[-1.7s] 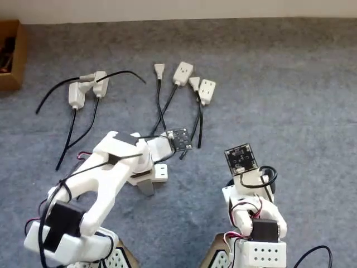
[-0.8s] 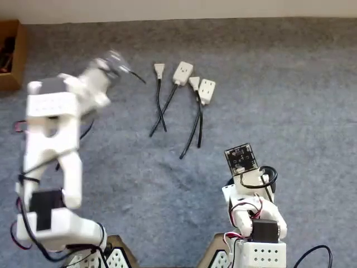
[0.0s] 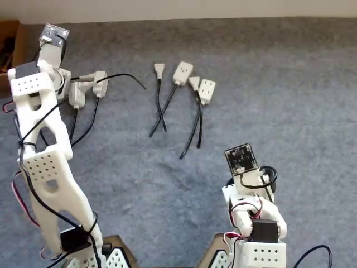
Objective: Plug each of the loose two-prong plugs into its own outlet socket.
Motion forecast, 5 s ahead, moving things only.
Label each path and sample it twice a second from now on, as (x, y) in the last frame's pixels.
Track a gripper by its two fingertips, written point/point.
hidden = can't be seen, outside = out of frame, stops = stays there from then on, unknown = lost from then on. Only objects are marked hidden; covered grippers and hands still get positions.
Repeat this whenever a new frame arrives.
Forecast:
white outlet socket with black cord: (77, 95) hidden (77, 95) (77, 95) (66, 96) (75, 94) (80, 93) stops
white plug with black cord: (86, 86) hidden (86, 86) (86, 86) (61, 84) (78, 93) (89, 98) (89, 98) (87, 97) (83, 94) hidden
white outlet socket with black cord: (183, 74) (183, 74) hidden (183, 74) (183, 74) (183, 74) (183, 74) (183, 74) hidden (174, 66) (143, 116)
left gripper: (63, 100)/(52, 96) (97, 74)/(85, 71) (155, 96)/(144, 88) (149, 92)/(139, 85) (55, 71)/(41, 71) (65, 89)/(49, 84) (113, 96)/(95, 85) (175, 96)/(159, 83) (171, 94)/(160, 84) (160, 79)/(151, 71) (138, 123)/(128, 114)

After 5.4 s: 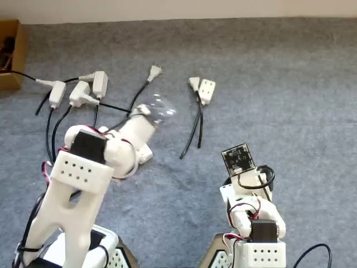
white outlet socket with black cord: (141, 156) (141, 156) (143, 146) (136, 135) (127, 130) (123, 129) (124, 126) (120, 121) (130, 148) (140, 178) (142, 193)
left gripper: (132, 169)/(123, 158) (131, 171)/(122, 159) (134, 161)/(124, 150) (128, 148)/(118, 137) (120, 143)/(110, 132) (122, 147)/(107, 130) (128, 148)/(106, 127) (126, 138)/(105, 121) (129, 161)/(120, 144) (133, 190)/(133, 172) (133, 202)/(134, 185)

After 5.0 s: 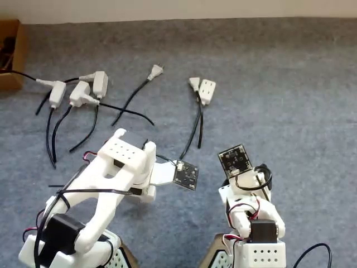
white outlet socket with black cord: (142, 193) (143, 193) (143, 194) (143, 189) (143, 184) (143, 181) (143, 181) (143, 181) (143, 181) (143, 181) hidden
white plug with black cord: (156, 71) (156, 71) (156, 71) (156, 71) (156, 71) (154, 72) (151, 73) (155, 68) (193, 101) (226, 147) (229, 171)
left gripper: (133, 202)/(134, 185) (134, 200)/(134, 183) (134, 199)/(133, 180) (134, 160)/(128, 145) (134, 122)/(123, 110) (135, 103)/(123, 94) (136, 98)/(126, 90) (143, 88)/(135, 80) (177, 116)/(172, 109) (206, 158)/(204, 149) (204, 179)/(199, 166)
right gripper: (231, 170)/(238, 168) (231, 170)/(238, 168) (231, 170)/(238, 168) (230, 170)/(237, 168) (229, 171)/(236, 169) (229, 171)/(236, 169) (229, 171)/(236, 169) (229, 171)/(236, 169) (235, 169)/(243, 167) (249, 168)/(257, 167) (277, 170)/(286, 170)

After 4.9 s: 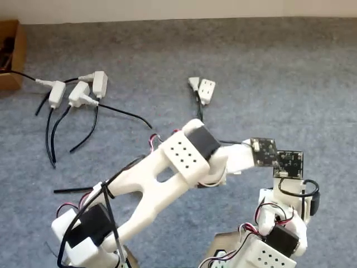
white plug with black cord: (232, 170) (219, 174) (219, 174) (219, 174) hidden hidden hidden hidden hidden (179, 137) (154, 145)
left gripper: (209, 185)/(206, 172) (184, 156)/(173, 142) (135, 163)/(114, 152) (97, 170)/(67, 160) (100, 174)/(67, 164) (100, 174)/(67, 164) (100, 174)/(67, 164) (100, 174)/(68, 164) (99, 161)/(61, 152) (115, 150)/(70, 137) (147, 163)/(104, 144)
right gripper: (279, 170)/(288, 171) (268, 169)/(278, 168) (240, 179)/(247, 168) (218, 188)/(220, 168) (219, 190)/(215, 168) (217, 186)/(215, 170) (216, 180)/(216, 170) (215, 177)/(218, 168) (201, 154)/(210, 147) (169, 131)/(182, 126) (143, 140)/(155, 134)

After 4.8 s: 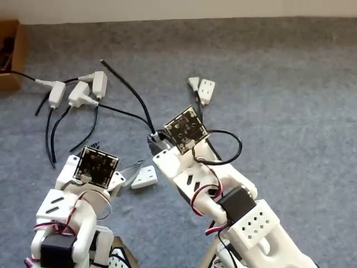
white plug with black cord: (160, 141) (144, 151) (150, 154) hidden hidden hidden hidden hidden hidden hidden hidden
left gripper: (144, 160)/(99, 142) (151, 168)/(110, 146) (148, 159)/(109, 139) (150, 157)/(109, 140) (120, 142)/(75, 137) (122, 145)/(76, 139) (121, 147)/(73, 140) (127, 151)/(70, 139) (141, 154)/(88, 137) (147, 159)/(94, 140) (156, 173)/(109, 146)
right gripper: (149, 136)/(161, 130) (133, 146)/(144, 141) (138, 150)/(150, 143) (158, 147)/(168, 141) (157, 162)/(164, 154) (155, 168)/(157, 158) (151, 166)/(154, 157) (162, 138)/(171, 133) (158, 143)/(168, 137) (150, 151)/(159, 145) (150, 147)/(160, 141)

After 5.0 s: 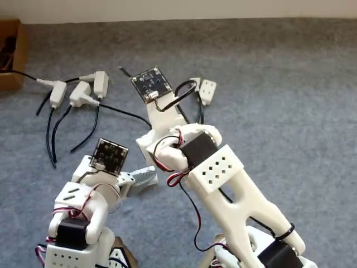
left gripper: (156, 173)/(109, 146) (151, 164)/(102, 140) (148, 157)/(100, 135) (143, 155)/(94, 136) (139, 153)/(89, 137) stops
right gripper: (150, 147)/(160, 141) (146, 152)/(156, 146) (150, 156)/(160, 150) (165, 179)/(173, 171) (179, 202)/(186, 193) (185, 214)/(191, 203) (185, 218)/(191, 206) (190, 212)/(197, 201) (189, 222)/(196, 205) (184, 225)/(191, 205) (185, 218)/(190, 204)

